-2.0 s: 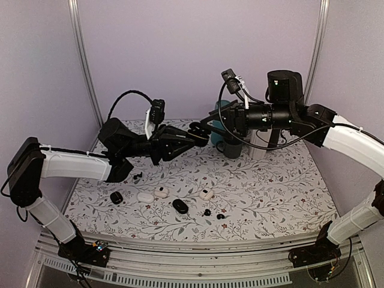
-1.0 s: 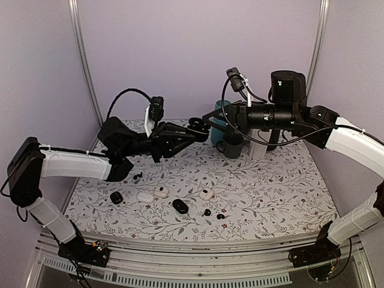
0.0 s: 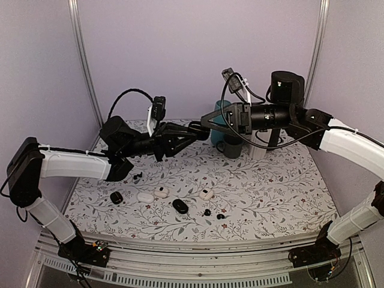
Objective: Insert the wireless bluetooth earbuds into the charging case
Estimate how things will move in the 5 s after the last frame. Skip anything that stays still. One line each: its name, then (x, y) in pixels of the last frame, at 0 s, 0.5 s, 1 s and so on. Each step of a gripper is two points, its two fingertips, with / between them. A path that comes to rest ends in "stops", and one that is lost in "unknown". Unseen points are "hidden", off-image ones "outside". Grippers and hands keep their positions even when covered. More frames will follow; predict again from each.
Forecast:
black earbud charging case: (199, 131) (199, 130) (200, 127) (201, 131) (210, 143) (237, 166) (265, 171) (267, 174) stops
robot's left gripper: (197, 133)/(196, 136) (197, 132)/(196, 135) (197, 128)/(196, 130) (198, 126)/(196, 128) (191, 127)/(192, 135) (177, 132)/(188, 139) (162, 129)/(178, 133) (156, 124)/(172, 129) (152, 125)/(169, 129) (155, 126)/(171, 132) (179, 153)/(195, 160)
robot's right gripper: (201, 123)/(203, 121) (203, 121)/(207, 119) (201, 127)/(204, 125) (201, 124)/(203, 123) (212, 141)/(214, 140) (237, 164)/(240, 166) (266, 169)/(268, 172) (268, 171)/(271, 174) (268, 169)/(273, 177) (271, 164)/(278, 174) (269, 160)/(278, 170)

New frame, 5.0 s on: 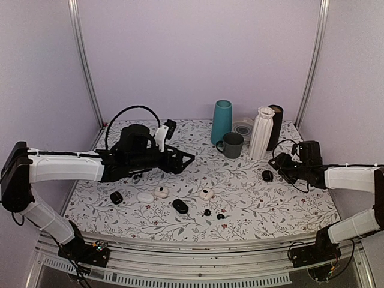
white earbud charging case: (206, 194) (206, 194) (206, 194) (209, 184) (211, 174) (215, 160) (214, 159) (214, 157) (214, 150) stops
robot's left gripper: (177, 151)/(194, 158) (191, 171)/(208, 179) (197, 187)/(211, 196) (199, 191)/(207, 197) (202, 181)/(211, 187) (210, 159)/(219, 166) (210, 158)/(219, 165) (208, 156)/(220, 166) (202, 153)/(211, 167) (205, 153)/(205, 163) (207, 157)/(205, 163)
robot's right gripper: (269, 161)/(278, 171) (262, 152)/(272, 160) (263, 150)/(273, 158) (259, 152)/(269, 159) (239, 160)/(248, 167) (222, 157)/(231, 162) (216, 155)/(222, 158) (214, 154)/(217, 156) (215, 147)/(218, 147) (216, 146)/(218, 144) (213, 147)/(214, 144)

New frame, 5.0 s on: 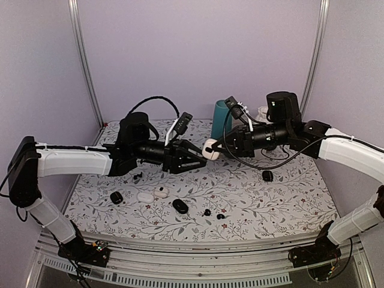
white earbud charging case: (211, 149) (210, 153) (208, 157) (206, 149) (203, 129) (202, 124) (202, 121) stops
robot's left gripper: (207, 157)/(205, 163) (207, 156)/(205, 161) (206, 158)/(206, 159) (204, 151)/(204, 152) (202, 129)/(201, 129) (201, 124)/(200, 125) (200, 122)/(199, 123) stops
robot's right gripper: (213, 147)/(214, 145) (210, 154)/(210, 152) (209, 155)/(209, 153) (208, 150)/(214, 144) (210, 133)/(216, 132) (206, 127)/(213, 126) (212, 123)/(221, 125) (211, 125)/(219, 127) (207, 124)/(211, 126) stops

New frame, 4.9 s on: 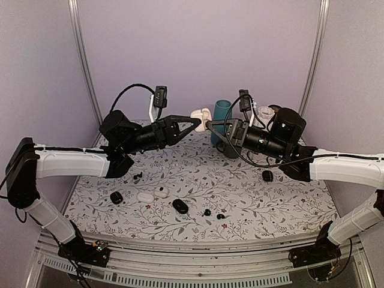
white earbud charging case: (202, 120) (206, 124) (205, 129) (204, 134) (203, 140) (203, 140) (203, 140) (203, 140) (202, 138) (201, 137) (200, 135)
robot's left gripper: (199, 121)/(198, 122) (194, 122)/(193, 129) (193, 134)/(195, 146) (195, 134)/(195, 147) (198, 140)/(198, 152) (200, 143)/(200, 151) (199, 144)/(200, 149) (199, 143)/(199, 149) stops
robot's right gripper: (208, 123)/(208, 124) (213, 125)/(214, 125) (221, 125)/(222, 124) (217, 130)/(218, 129) (210, 134)/(211, 133) (210, 135)/(211, 134) (209, 135)/(210, 134) (209, 134)/(210, 133) (208, 133)/(209, 132) (208, 132)/(209, 131) (207, 129)/(208, 128)

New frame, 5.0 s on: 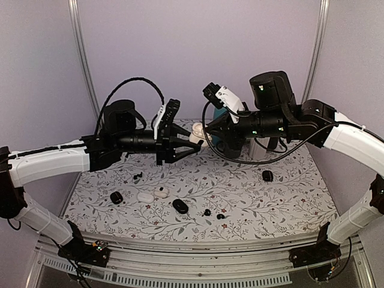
white earbud charging case: (200, 135) (200, 135) (200, 136) (198, 139) (190, 134) (181, 127) (178, 124) (177, 123) stops
robot's left gripper: (199, 140)/(200, 149) (198, 137)/(199, 146) (197, 138)/(198, 142) (195, 143)/(196, 148) (187, 140)/(188, 144) (177, 129)/(180, 133) (174, 126)/(176, 130) (174, 126)/(176, 130) (172, 125)/(174, 128) stops
robot's right gripper: (207, 129)/(208, 128) (206, 129)/(207, 128) (206, 130)/(207, 129) (204, 131)/(210, 124) (214, 125)/(221, 118) (235, 135)/(245, 135) (252, 171)/(260, 175) (251, 181)/(258, 184) (249, 181)/(255, 184) stops

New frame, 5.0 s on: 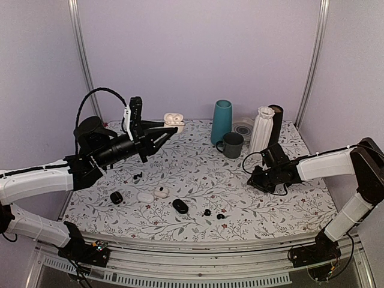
robot's right gripper: (249, 181)/(254, 184) (249, 182)/(255, 185) (248, 183)/(254, 186) (240, 174)/(246, 177) (242, 175)/(247, 177) (243, 170)/(247, 171) (240, 175)/(244, 175) (237, 175)/(238, 175) (236, 183)/(238, 183) (228, 175)/(231, 177) (227, 176)/(232, 179)

